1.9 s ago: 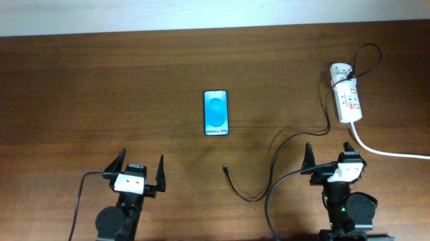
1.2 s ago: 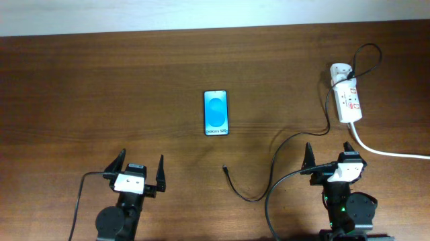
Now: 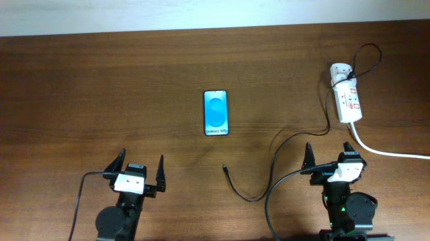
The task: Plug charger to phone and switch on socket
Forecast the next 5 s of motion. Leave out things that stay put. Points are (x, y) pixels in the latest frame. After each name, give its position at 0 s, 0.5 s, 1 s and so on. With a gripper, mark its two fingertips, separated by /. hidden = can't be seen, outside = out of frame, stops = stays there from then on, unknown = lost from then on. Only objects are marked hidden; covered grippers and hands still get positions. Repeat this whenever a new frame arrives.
robot's left gripper: (126, 151)/(161, 157) (127, 144)/(164, 153) (128, 137)/(169, 154) (160, 102)/(192, 131) (170, 92)/(196, 106) (155, 97)/(188, 101) (180, 89)/(213, 86) (190, 84)/(223, 79) (203, 99)/(233, 96) (203, 106)/(232, 103) (203, 107)/(231, 106)

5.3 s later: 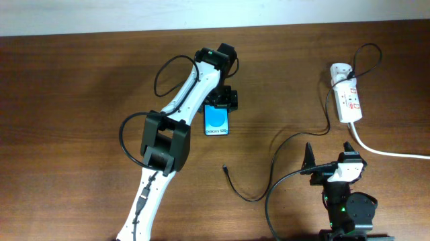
blue-screen Galaxy phone: (216, 113) (216, 113) (216, 113) (215, 113) (215, 113) (224, 105) (232, 97) (210, 75) (197, 64) stops
robot's left gripper: (203, 112)/(231, 111) (203, 113)/(230, 112) (205, 114)/(229, 112) (205, 114)/(229, 112) (206, 114)/(228, 112) (203, 111)/(226, 109) (230, 108)/(246, 94) (211, 79)/(214, 56) (196, 70)/(194, 47) stops

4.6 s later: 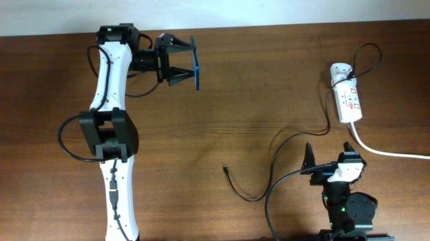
robot's right gripper: (308, 144)/(344, 143) (308, 144)/(344, 143) (308, 144)/(344, 143) (308, 144)/(344, 143) (308, 144)/(344, 143) (308, 143)/(344, 143) (303, 153)/(326, 133) (311, 138)/(350, 124) (275, 124)/(301, 120) (202, 82)/(234, 75) (190, 75)/(215, 71)

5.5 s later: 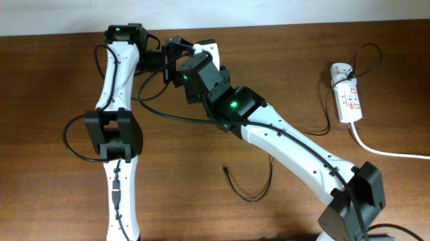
blue-screen Galaxy phone: hidden hidden hidden hidden hidden hidden (208, 66) hidden (204, 55) (180, 52) (164, 50)
robot's left gripper: (203, 73)/(202, 47) (203, 73)/(202, 47) (203, 73)/(202, 47) (203, 73)/(202, 47) (202, 75)/(202, 45) (203, 73)/(201, 43) (202, 66)/(202, 50) (202, 62)/(202, 55) (202, 58)/(202, 57) (189, 56)/(189, 55) (163, 53)/(164, 53)
robot's right gripper: (190, 75)/(210, 71) (193, 73)/(209, 70) (196, 72)/(207, 70) (198, 71)/(205, 70) (204, 70)/(204, 70) (210, 59)/(211, 60) (207, 69)/(207, 69) (206, 68)/(206, 68) (200, 39)/(218, 69) (248, 134)/(281, 133) (224, 181)/(235, 179)

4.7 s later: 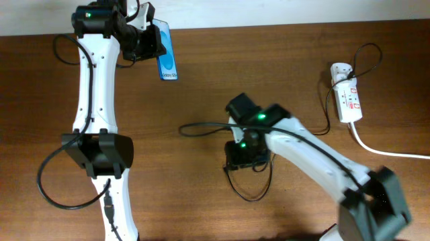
blue-screen Galaxy phone: (165, 50) (164, 51) (164, 51) (164, 51) (173, 45) (185, 38) (197, 30) (199, 29) stops
black charger cable: (298, 134) (298, 134) (298, 134) (298, 134) (292, 125) (284, 114) (277, 103) (277, 100) stops
robot's left gripper: (165, 51)/(166, 51) (163, 53)/(164, 53) (163, 53)/(164, 53) (163, 53)/(164, 53) (163, 53)/(164, 53) (193, 31)/(193, 30) (196, 26)/(196, 26) stops
robot's right gripper: (229, 167)/(244, 164) (220, 175)/(229, 174) (225, 176)/(230, 175) (226, 174)/(229, 174) (226, 176)/(230, 176) (218, 122)/(218, 122) (211, 93)/(211, 93) (205, 82)/(205, 82) stops

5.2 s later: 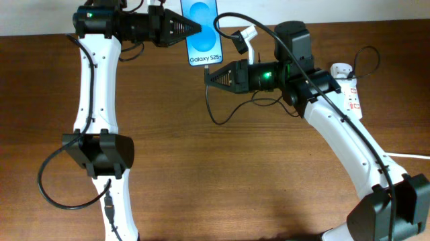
blue-screen Galaxy phone: (202, 30) (202, 30) (202, 30) (203, 31) (205, 31) (193, 43) (182, 55) (191, 85) (213, 109) (219, 113) (220, 112)
black charger cable: (278, 100) (278, 100) (278, 100) (279, 100) (280, 100) (276, 105) (273, 109) (276, 115) (280, 122) (283, 124) (285, 123)
robot's left gripper: (199, 27)/(199, 27) (199, 27)/(199, 27) (200, 27)/(200, 27) (201, 28)/(201, 28) (203, 29)/(203, 29) (202, 30)/(202, 30) (182, 56)/(183, 56) (190, 87)/(191, 87) (216, 110)/(216, 110) (223, 108)/(224, 108) (184, 99)/(210, 95)
robot's right gripper: (206, 81)/(206, 81) (206, 80)/(206, 80) (207, 80)/(207, 80) (208, 80)/(208, 80) (211, 78)/(211, 78) (210, 75)/(212, 75) (219, 89)/(238, 97) (230, 105)/(255, 109) (230, 106)/(255, 109) (230, 105)/(255, 108) (263, 98)/(288, 110)

